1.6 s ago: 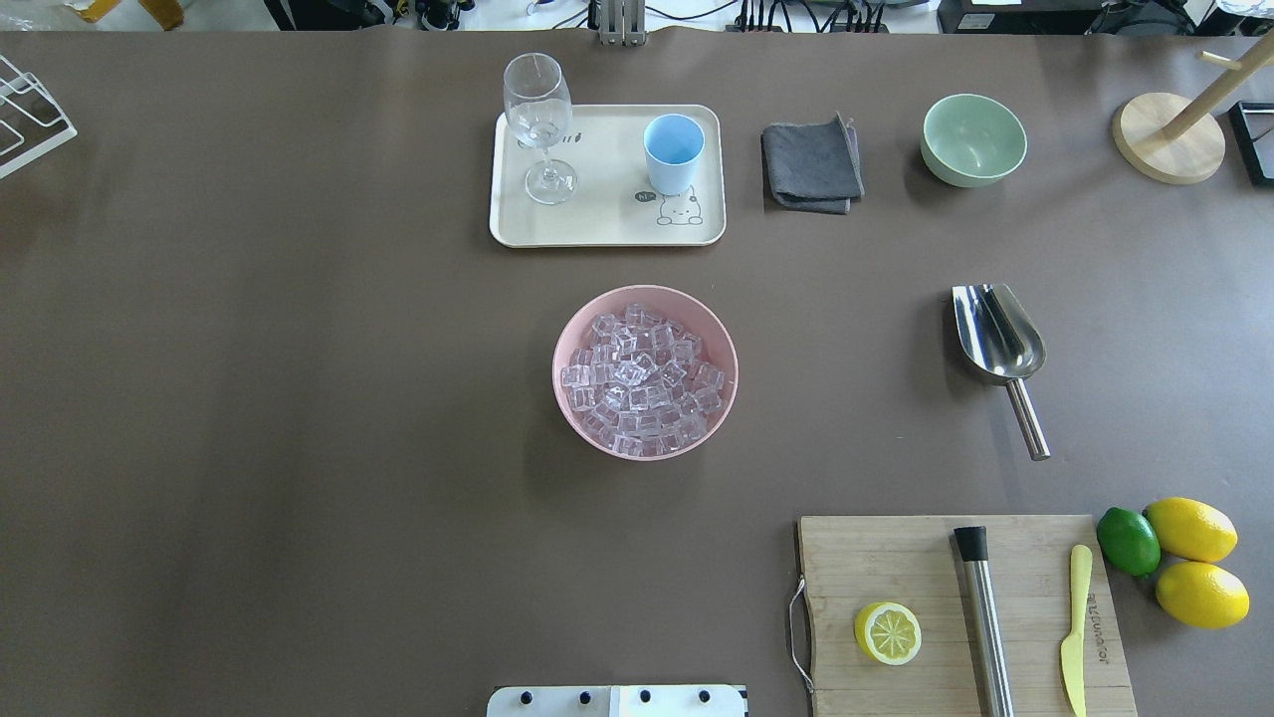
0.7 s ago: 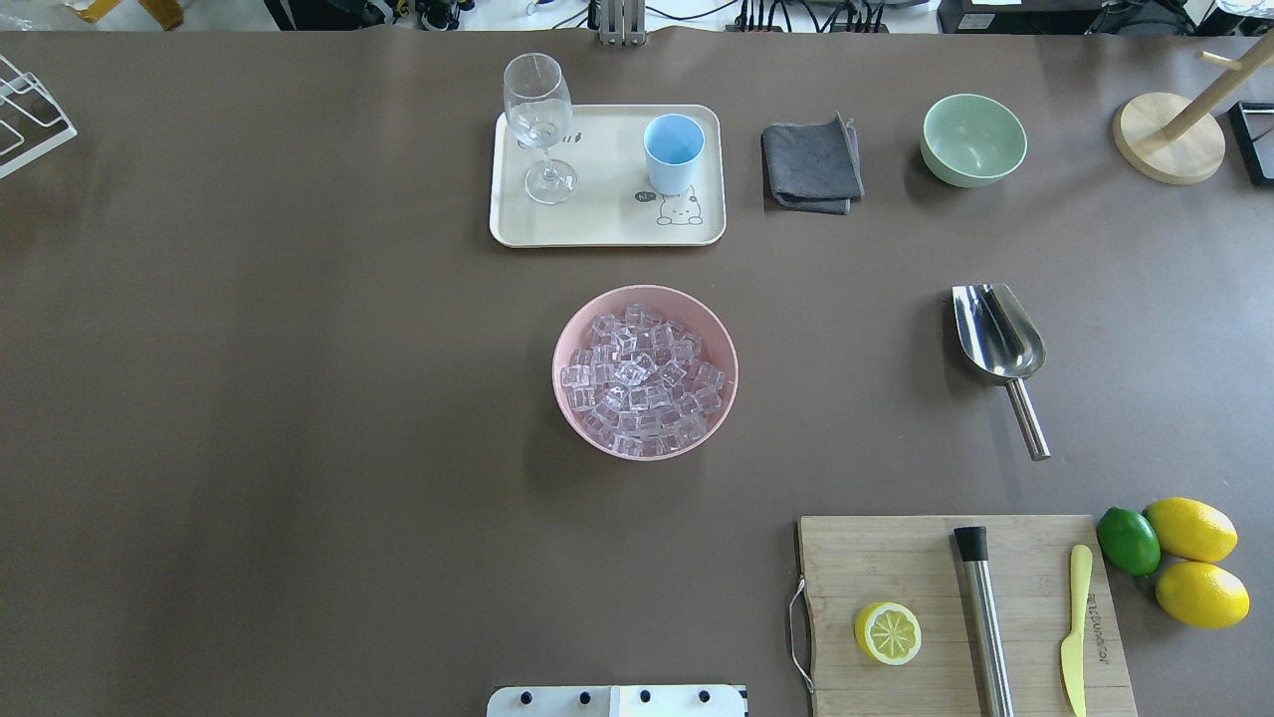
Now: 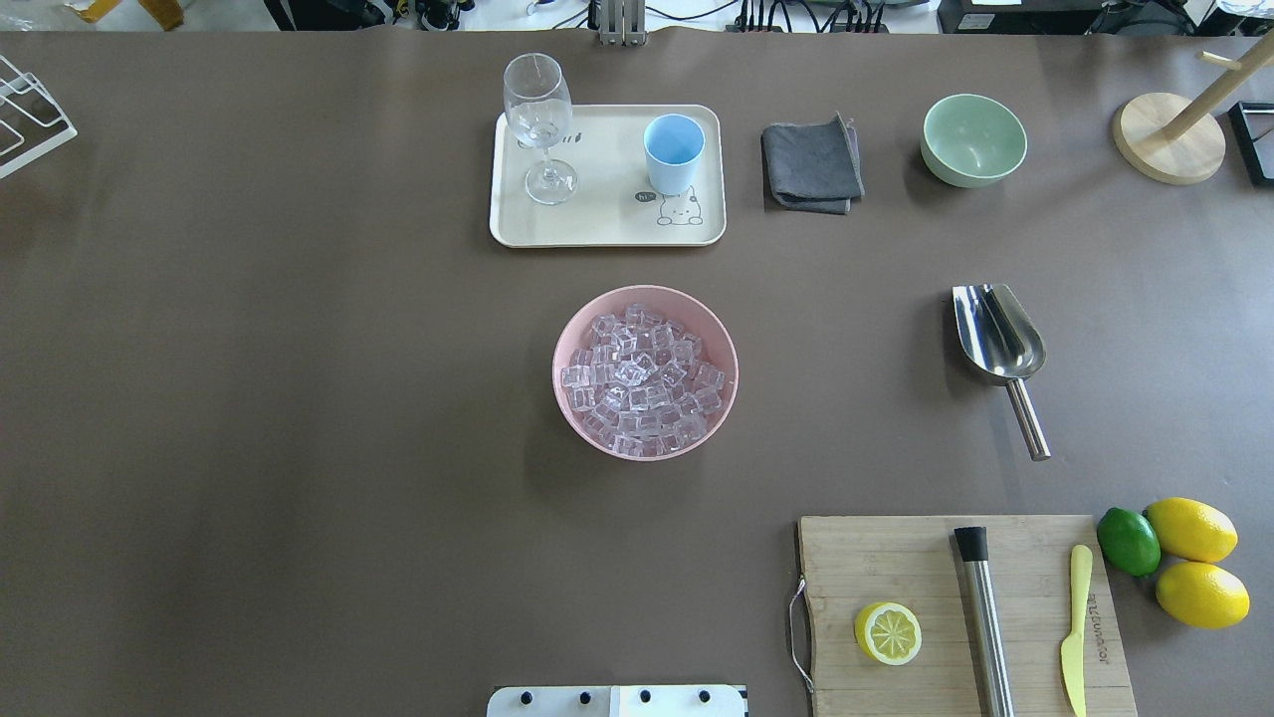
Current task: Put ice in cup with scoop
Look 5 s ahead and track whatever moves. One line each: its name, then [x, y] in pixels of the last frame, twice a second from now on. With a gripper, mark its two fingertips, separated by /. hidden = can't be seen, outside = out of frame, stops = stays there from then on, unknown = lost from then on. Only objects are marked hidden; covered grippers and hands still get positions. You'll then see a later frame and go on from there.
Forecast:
metal scoop: [1001, 349] [1001, 349] [1001, 349] [1001, 349] [1001, 349] [1001, 349] [1002, 348] [1005, 348] [1008, 347] [1005, 335] [999, 296]
robot's left gripper: outside outside [85, 342]/[140, 365] [236, 391]/[267, 435] [298, 399]/[319, 452] [377, 408]/[391, 468] [455, 396]/[465, 461] [505, 369]/[501, 437] [543, 350]/[535, 420] [553, 357]/[548, 426] [560, 360]/[555, 429]
robot's right gripper: outside outside [1150, 331]/[1219, 338] [1063, 347]/[1132, 365] [1002, 399]/[1074, 412] [1005, 423]/[1081, 426] [996, 430]/[1070, 428] [1000, 434]/[1061, 432] [1013, 438]/[1039, 438] [1009, 435]/[1027, 434] [1010, 404]/[1028, 402]

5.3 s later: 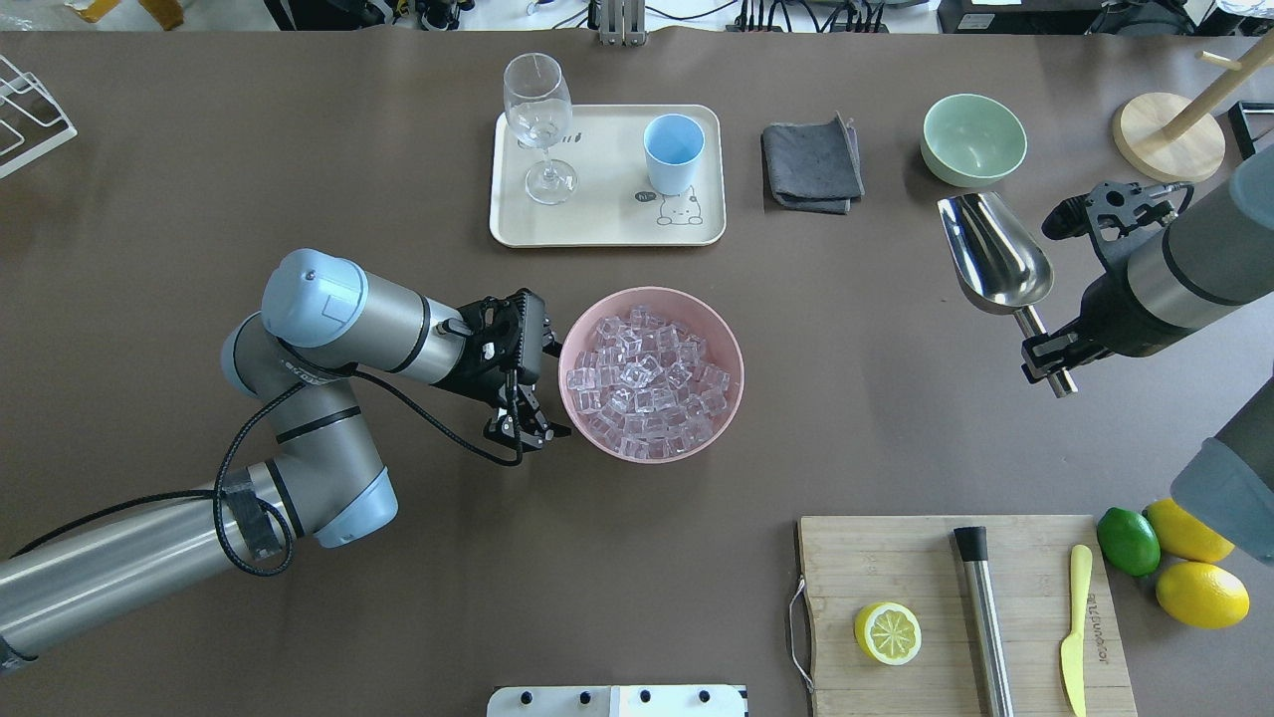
metal scoop: [997, 267] [964, 253] [955, 262] [944, 271] [881, 259] [833, 269] [795, 291] [782, 321] [780, 338] [777, 347] [770, 352]
robot's right gripper: [1027, 375]/[1045, 370] [1046, 331]/[1057, 316] [1082, 299]/[1086, 279] [1089, 284]/[1087, 263] [1023, 257]/[1020, 236] [973, 252]/[969, 232] [913, 276]/[909, 257] [913, 303]/[909, 284] [908, 320]/[906, 301] [903, 332]/[901, 312] [898, 339]/[897, 320]

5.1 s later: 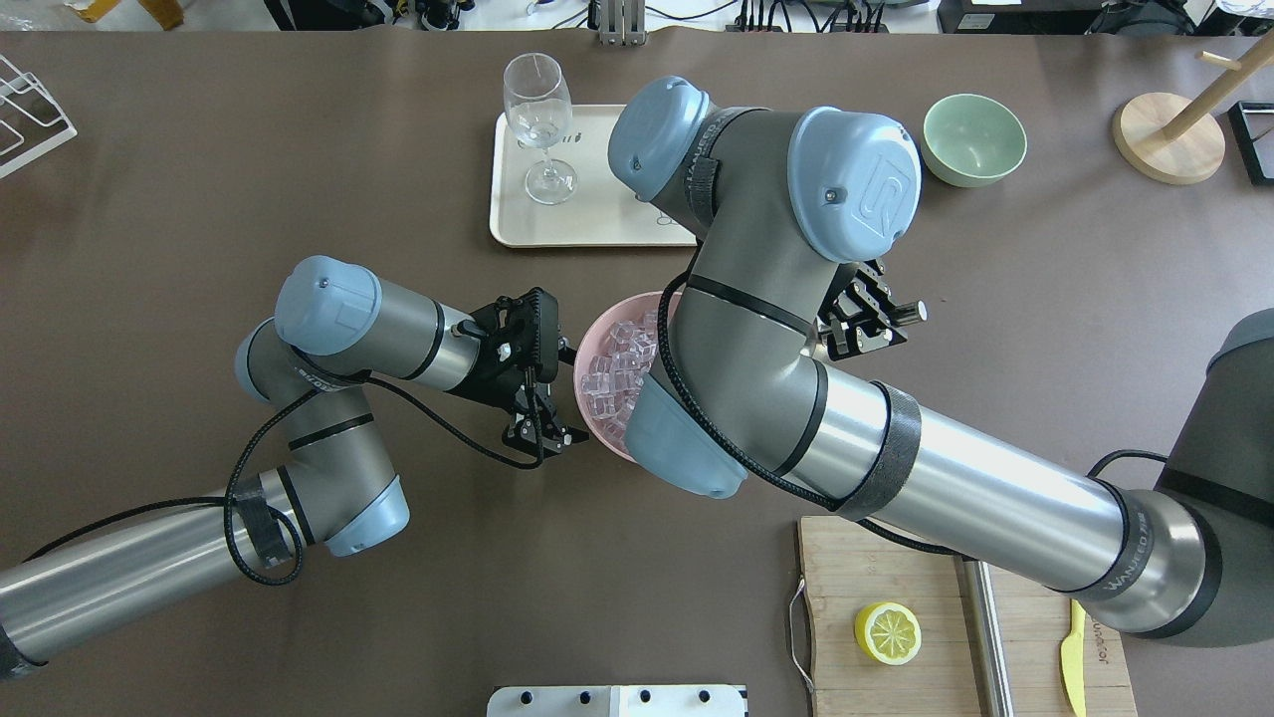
metal scoop: [768, 353] [749, 345] [734, 338] [724, 334] [718, 332] [717, 331] [719, 331] [723, 331] [724, 330] [719, 323] [709, 312]
pink bowl of ice cubes: [665, 378] [667, 378] [669, 376] [670, 376] [674, 370] [679, 356] [681, 349] stops
robot's right gripper: [897, 340]/[895, 321] [881, 338]/[880, 319] [860, 329]/[860, 310] [844, 330]/[845, 312] [832, 335]/[833, 317] [831, 340]/[833, 321] [819, 339]/[822, 321] [835, 350]/[838, 332] [832, 354]/[836, 336] [832, 362]/[838, 344] [815, 361]/[823, 344]

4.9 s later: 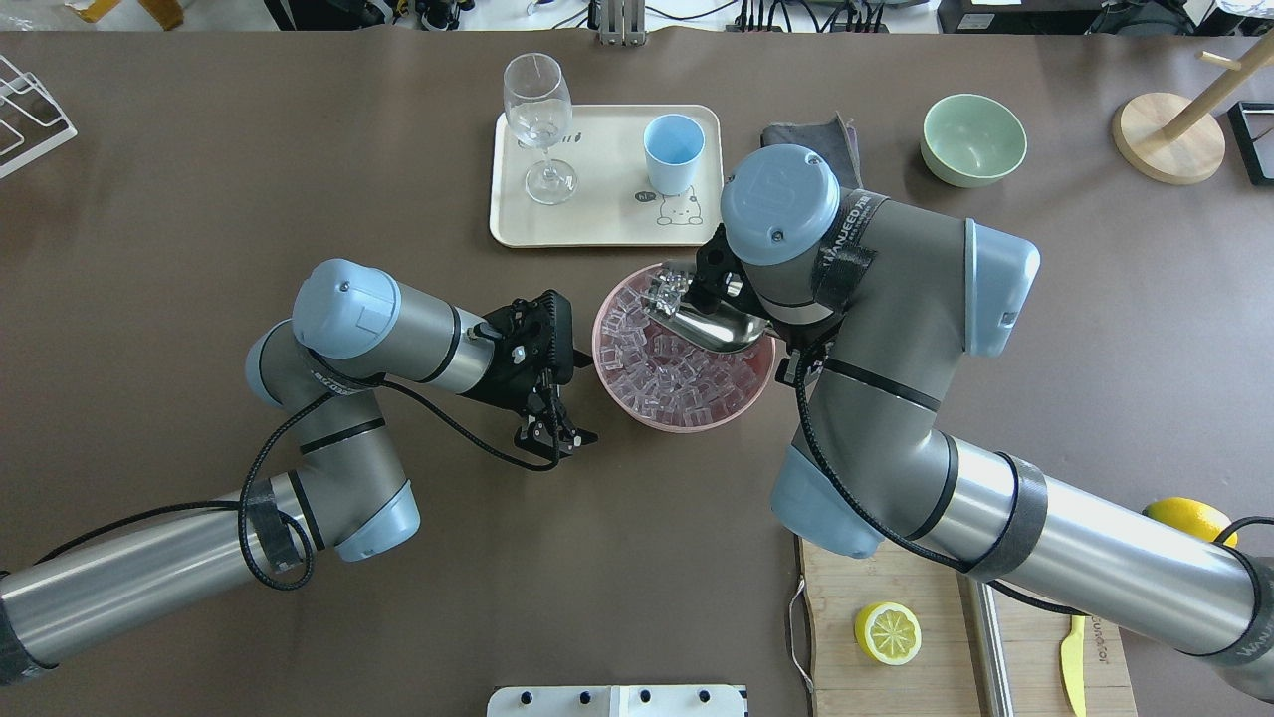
metal scoop: [713, 317] [698, 300] [683, 284] [698, 231] [739, 179] [777, 138] [764, 122] [743, 123] [728, 127] [718, 131] [711, 127]
robot's left gripper: [582, 369]/[584, 438] [581, 370]/[583, 438] [581, 370]/[583, 439] [579, 371]/[581, 440] [552, 371]/[555, 441] [471, 361]/[478, 434] [387, 335]/[401, 406] [286, 303]/[308, 369] [160, 279]/[202, 330] [43, 279]/[96, 317] outside
robot's right gripper: [820, 361]/[828, 344] [800, 361]/[808, 345] [772, 355]/[783, 340] [767, 332]/[779, 318] [802, 279]/[815, 266] [838, 231]/[852, 222] [813, 206]/[829, 198] [813, 218]/[831, 209] [785, 236]/[803, 227] [783, 224]/[800, 214] [774, 205]/[791, 194]

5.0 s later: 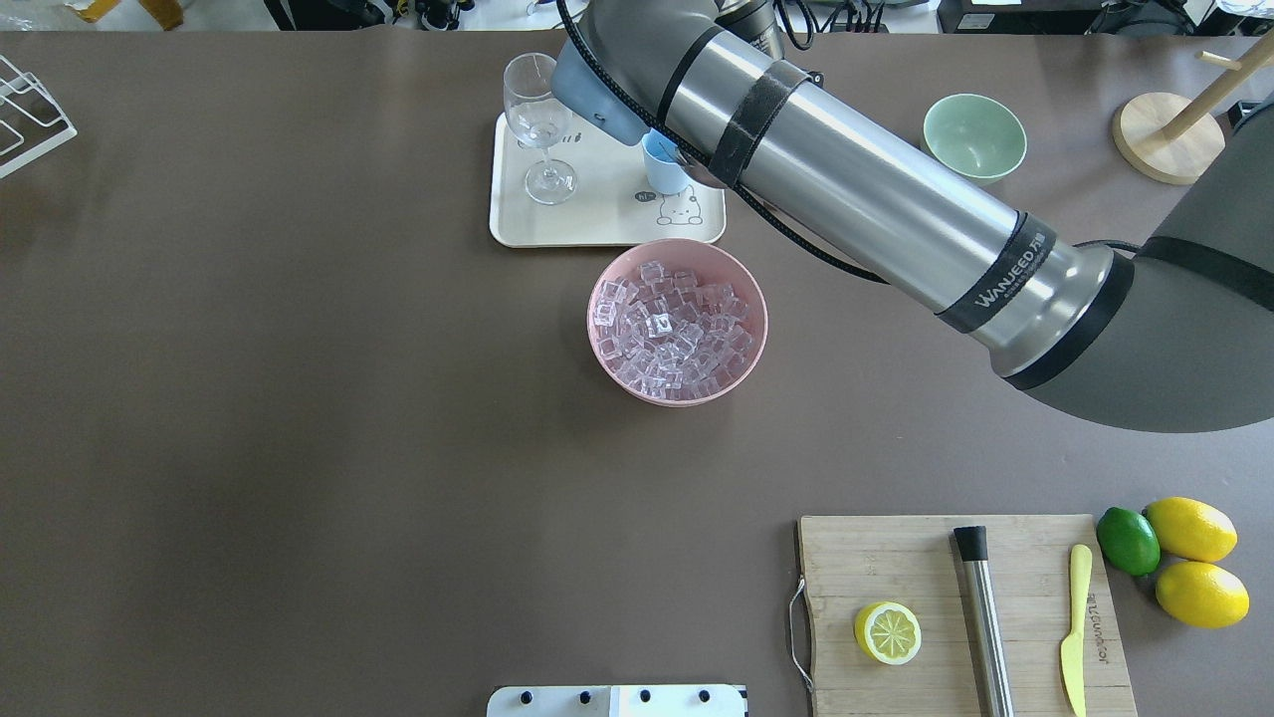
metal scoop: [711, 127] [766, 108] [845, 106] [955, 145] [1044, 212] [1080, 265] [1105, 276] [1127, 283] stops
robot's right gripper: [774, 205]/[791, 194] [793, 185]/[810, 174] [897, 163]/[916, 153] [995, 240]/[1016, 236] [1071, 318]/[1092, 316] [1086, 364]/[1105, 363] [1115, 373]/[1132, 371] [1138, 379]/[1156, 376] [1134, 378]/[1157, 375] [1123, 367]/[1197, 360] [1123, 367]/[1198, 360]

